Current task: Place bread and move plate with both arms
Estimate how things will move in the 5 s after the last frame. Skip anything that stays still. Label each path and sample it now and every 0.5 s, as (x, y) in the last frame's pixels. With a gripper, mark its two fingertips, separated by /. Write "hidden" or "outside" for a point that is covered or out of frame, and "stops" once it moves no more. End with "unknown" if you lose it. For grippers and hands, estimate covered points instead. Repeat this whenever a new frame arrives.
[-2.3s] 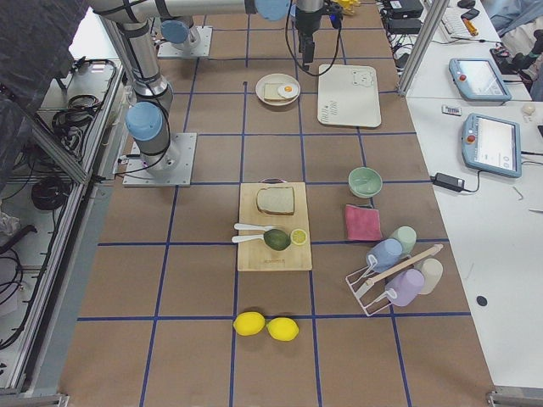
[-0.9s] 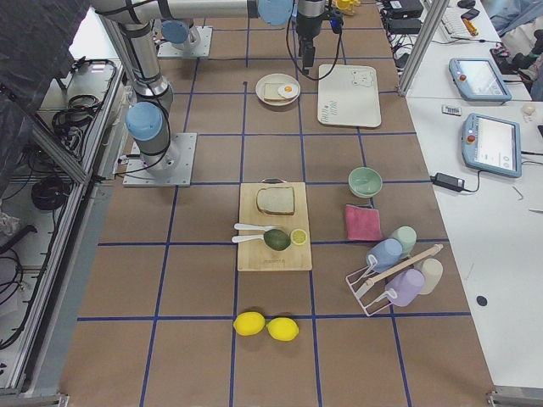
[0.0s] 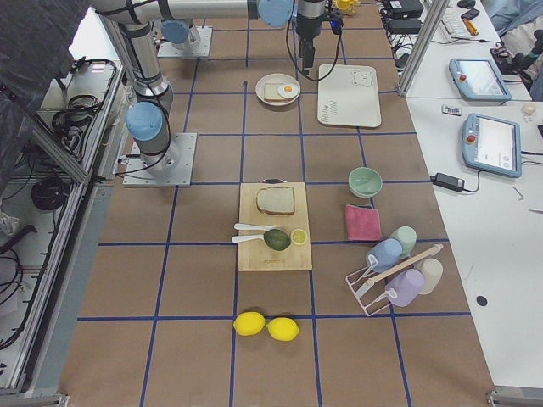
bread slice with brown crust: (276, 200) (276, 200) (276, 200) (276, 200) (276, 200) (276, 200) (278, 198) (283, 185) (287, 145) (283, 100) (281, 91)
robot's right gripper: (302, 58)/(305, 75) (298, 82)/(298, 99) (289, 143)/(287, 160) (275, 175)/(273, 185) (279, 185)/(278, 192) (276, 188)/(276, 192) (277, 190)/(277, 190) (284, 174)/(284, 175) (292, 125)/(292, 125) (283, 87)/(283, 88) (281, 73)/(281, 73)

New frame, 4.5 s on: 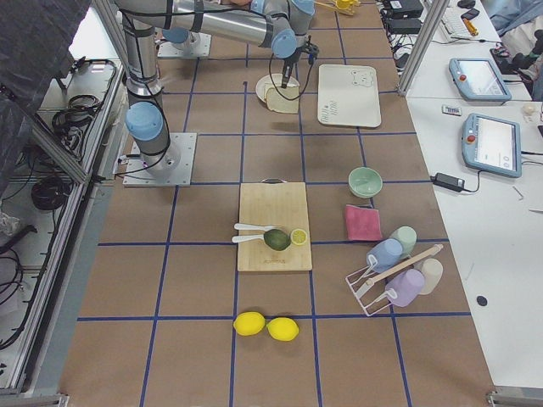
bread slice with brown crust: (283, 100) (281, 91) (280, 85) stops
robot's left gripper: outside outside outside outside outside outside outside/(287, 9) (286, 26)/(285, 37) (283, 48)/(282, 57) (280, 62)/(278, 70) (280, 67)/(278, 75)
robot's right gripper: (283, 87)/(283, 87) (281, 73)/(281, 73) (280, 73)/(280, 74) (279, 72)/(279, 73) (285, 63)/(285, 74) (301, 68)/(304, 84) (301, 57)/(306, 74) (301, 51)/(304, 69) (305, 51)/(306, 68) (308, 51)/(309, 68) (308, 53)/(310, 70)

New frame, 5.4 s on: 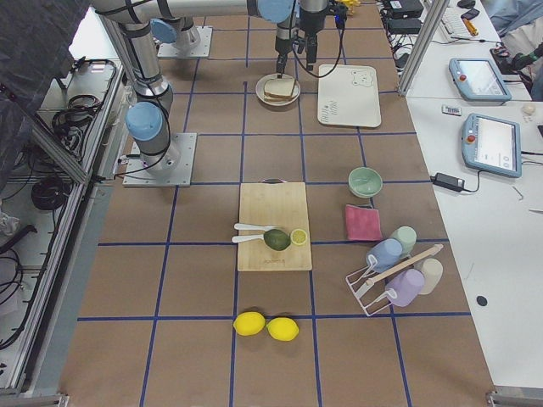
bread slice with brown crust: (279, 87) (280, 87) (292, 83) (313, 75) (334, 68) (343, 75) (347, 81) (352, 86) stops
round cream plate: (277, 89) (279, 89) (290, 85) (311, 77) (332, 69) (341, 77) (345, 83) (350, 88) stops
pale bread slice: (277, 92) (278, 92) (290, 88) (311, 80) (331, 73) (340, 80) (345, 85) (349, 90) stops
robot's left gripper: (279, 71)/(277, 77) (279, 75)/(279, 76) (287, 65)/(287, 65) (302, 52)/(302, 53) (326, 54)/(326, 55) (341, 68)/(341, 68) (344, 72)/(345, 73) (343, 55)/(347, 61) (331, 23)/(336, 32) outside outside

